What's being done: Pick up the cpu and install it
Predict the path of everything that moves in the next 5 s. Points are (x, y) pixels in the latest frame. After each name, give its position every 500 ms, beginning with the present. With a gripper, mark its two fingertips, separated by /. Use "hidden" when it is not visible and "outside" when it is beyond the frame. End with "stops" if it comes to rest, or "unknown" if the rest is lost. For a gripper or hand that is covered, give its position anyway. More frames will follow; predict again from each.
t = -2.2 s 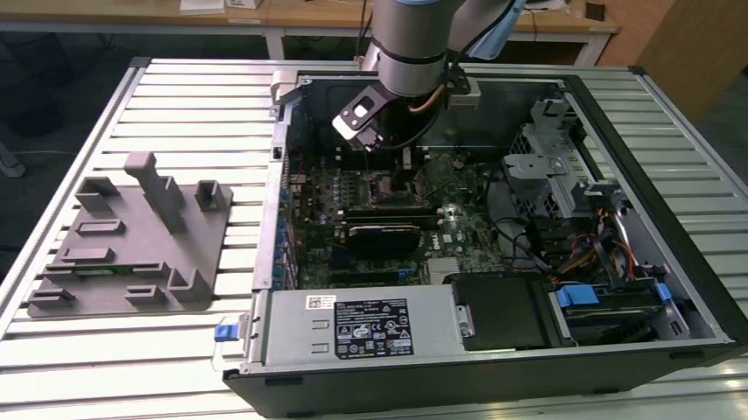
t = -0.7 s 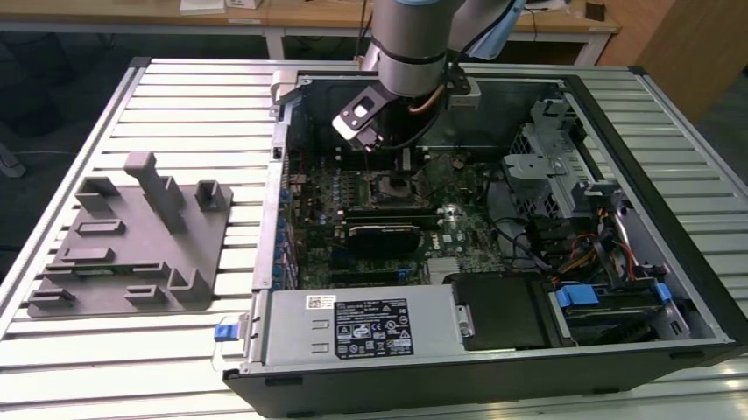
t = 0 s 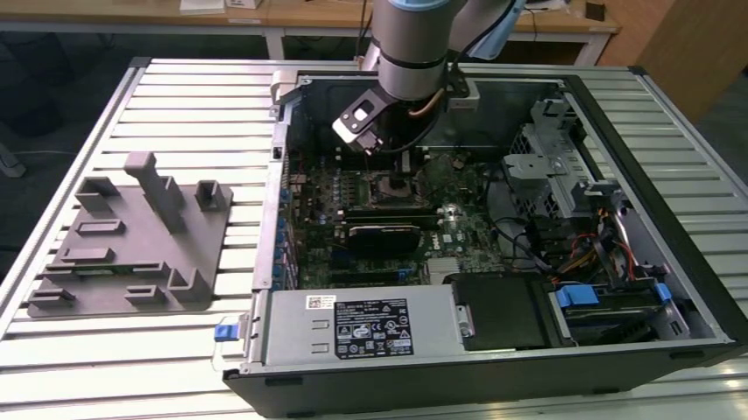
gripper: (395, 185)/(395, 184) (395, 186)/(395, 185) (395, 186)/(395, 186) (395, 186)/(395, 186) (395, 186)/(395, 186) (395, 186)/(395, 185) (395, 184)/(395, 184) (395, 181)/(395, 180) (396, 175)/(396, 175) (397, 169)/(397, 169) (398, 162)/(398, 162)

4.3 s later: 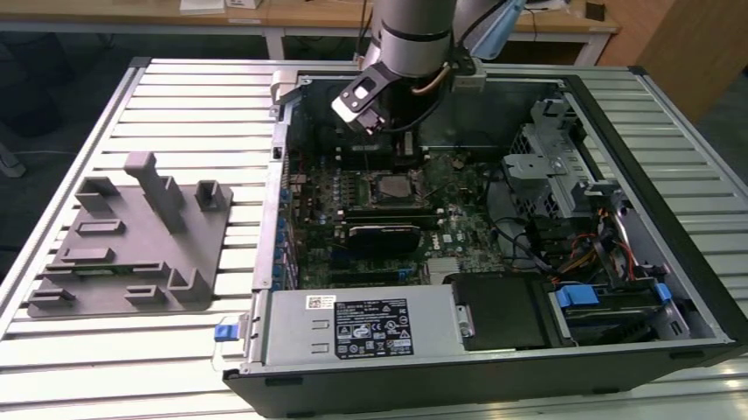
gripper: (397, 171)/(397, 171) (397, 165)/(397, 165) (398, 158)/(398, 158) (399, 154)/(399, 154) (399, 154)/(399, 153) (399, 154)/(399, 153) (401, 154)/(401, 153) (406, 153)/(406, 153) (412, 153)/(412, 153) (418, 153)/(418, 153) (430, 153)/(430, 153)

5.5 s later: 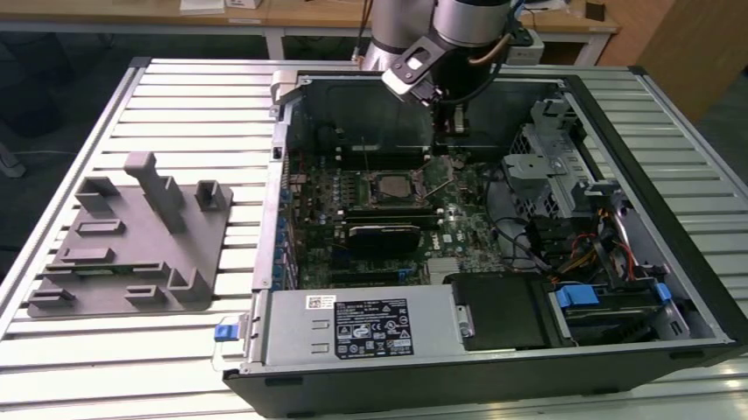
gripper: (436, 153)/(436, 153) (442, 153)/(442, 153) (448, 153)/(448, 153) (453, 154)/(453, 153) (458, 155)/(458, 154) (461, 156)/(461, 156) (462, 158)/(462, 158) (462, 161)/(462, 161) (462, 164)/(462, 163) stops

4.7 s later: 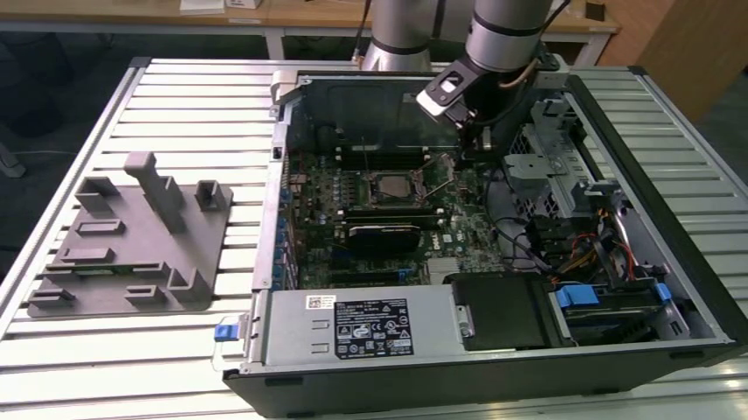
metal CPU socket load plate: (436, 176) (436, 176) (435, 176) (434, 174) (430, 173) (426, 173) (421, 173) (416, 173) (408, 178) (400, 183) (395, 187)
gripper: (460, 166)/(460, 166) (459, 167)/(459, 166) (456, 167)/(456, 166) (452, 167)/(452, 166) (446, 167)/(446, 167) (440, 167)/(440, 167) (433, 167)/(433, 167) (428, 167)/(428, 167) (425, 167)/(425, 167) stops

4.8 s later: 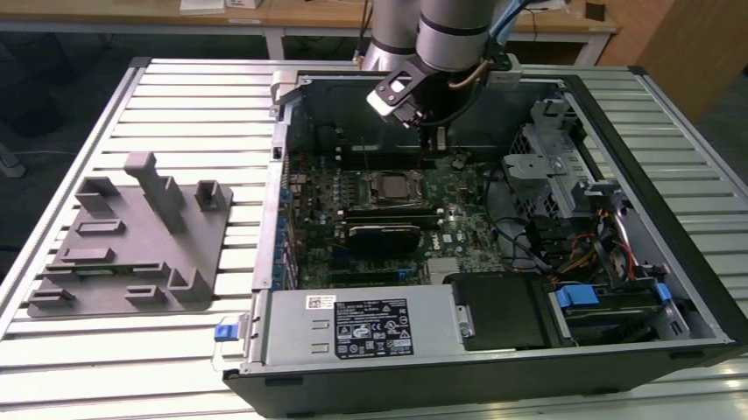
gripper: (424, 167)/(423, 167) (418, 167)/(418, 167) (415, 169)/(415, 168) (410, 170)/(410, 169) (407, 171)/(407, 171) (404, 173)/(404, 172) stops

